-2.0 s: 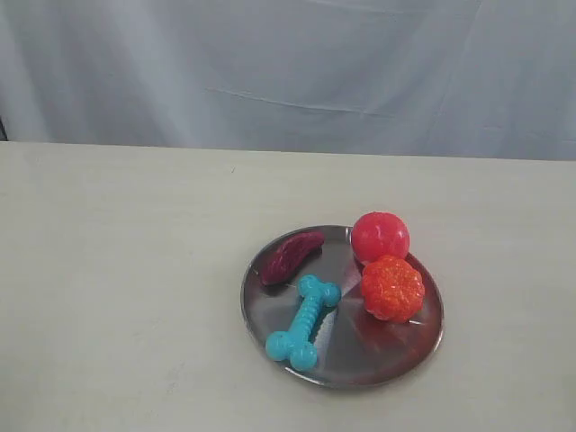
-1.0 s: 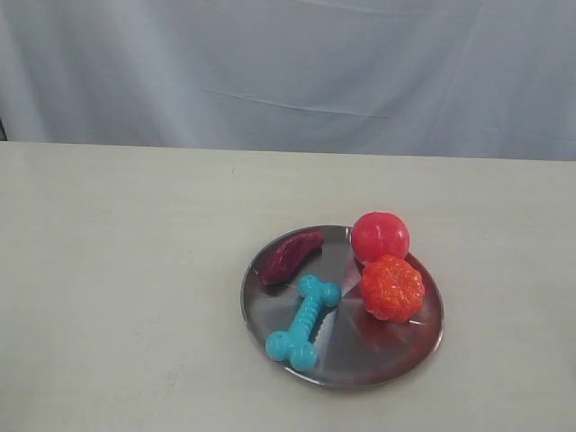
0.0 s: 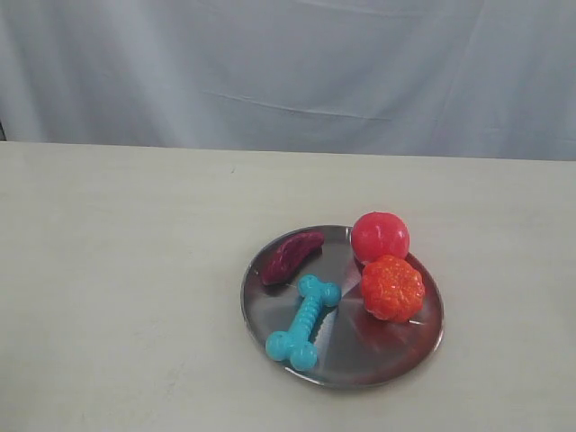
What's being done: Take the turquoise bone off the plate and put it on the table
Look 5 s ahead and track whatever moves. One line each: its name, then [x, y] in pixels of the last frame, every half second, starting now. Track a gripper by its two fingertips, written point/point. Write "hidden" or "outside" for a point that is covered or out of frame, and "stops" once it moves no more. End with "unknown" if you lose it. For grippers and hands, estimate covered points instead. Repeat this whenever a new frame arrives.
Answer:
turquoise toy bone: [304, 321] [304, 321] [304, 321] [304, 321] [304, 321] [304, 321] [305, 321] [308, 318] [412, 116] [533, 120] [513, 200]
red toy apple: [380, 239] [380, 239] [380, 239] [380, 239] [380, 239] [380, 239] [378, 237] [368, 230] [349, 235] [361, 231] [362, 229]
orange toy pumpkin: [392, 288] [392, 288] [392, 288] [392, 288] [392, 288] [392, 288] [392, 287] [386, 276] stops
purple toy sweet potato: [291, 257] [291, 257] [291, 257] [291, 257] [291, 257] [291, 257] [288, 257] [281, 257] stops
black robot gripper: outside outside [393, 185]/[425, 180] [372, 209]/[405, 206] [336, 251]/[372, 250] [300, 292]/[339, 293] [295, 316]/[329, 316] [295, 319]/[320, 322] [396, 106]/[425, 108] [516, 105]/[547, 107] [498, 188]/[527, 188]

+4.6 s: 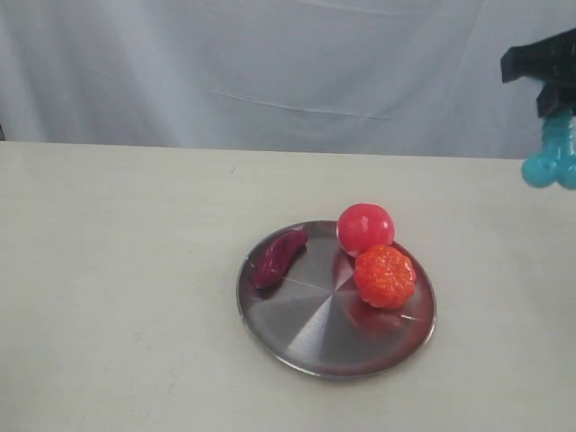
turquoise toy bone: [558, 131] [502, 217] [466, 272] [463, 279] stops
black robot gripper: [541, 116]/[572, 117] [487, 206]/[515, 205] [453, 264]/[478, 263] [455, 260]/[479, 259] [464, 241]/[486, 241] outside outside outside outside outside outside

